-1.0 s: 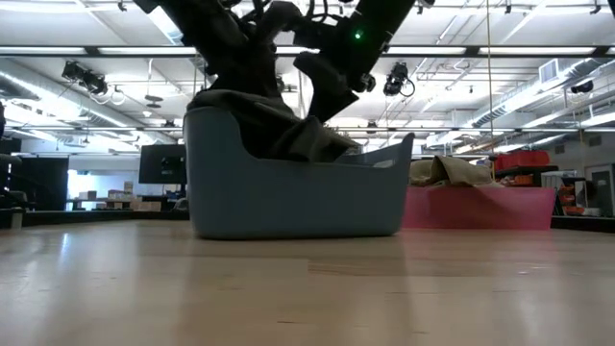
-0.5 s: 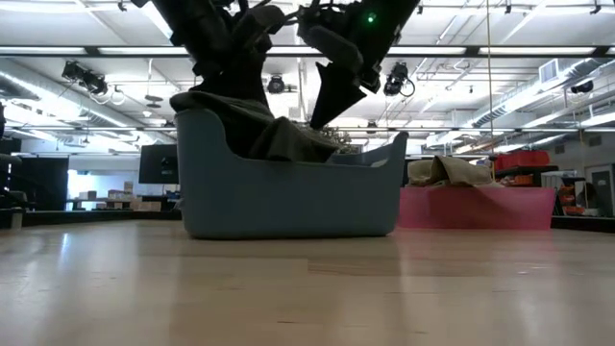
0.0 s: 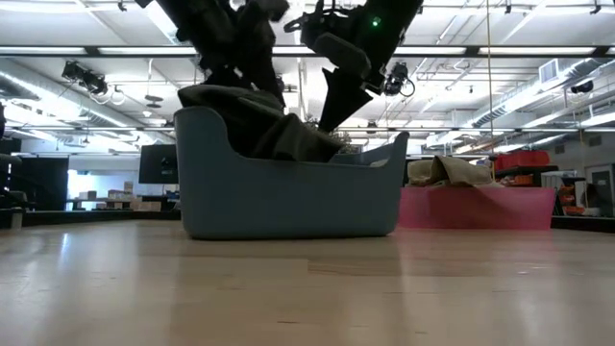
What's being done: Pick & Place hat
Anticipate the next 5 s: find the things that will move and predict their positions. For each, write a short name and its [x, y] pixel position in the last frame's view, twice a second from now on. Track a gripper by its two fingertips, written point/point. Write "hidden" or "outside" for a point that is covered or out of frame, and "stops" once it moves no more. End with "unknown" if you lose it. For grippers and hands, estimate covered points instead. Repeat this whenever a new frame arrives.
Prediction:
dark gray cloth: [262, 134] [265, 132] [265, 141] [279, 163] [287, 159] stops
robot's left gripper: [272, 119]/[282, 110] [254, 47]/[259, 31] [232, 116]/[235, 114] [240, 169]/[240, 169] [242, 117]/[243, 116] [209, 12]/[210, 11] [170, 6]/[170, 5] [147, 52]/[146, 51] [140, 85]/[139, 84] [143, 76]/[142, 75] [141, 76]/[141, 76]
robot's right gripper: [322, 133]/[322, 133] [320, 109]/[320, 109] [285, 131]/[285, 131] [296, 153]/[296, 153] [307, 149]/[307, 149] [324, 20]/[325, 20] [366, 1]/[367, 1] [427, 11]/[427, 11] [461, 49]/[461, 49] [476, 70]/[476, 71] [479, 84]/[478, 84]

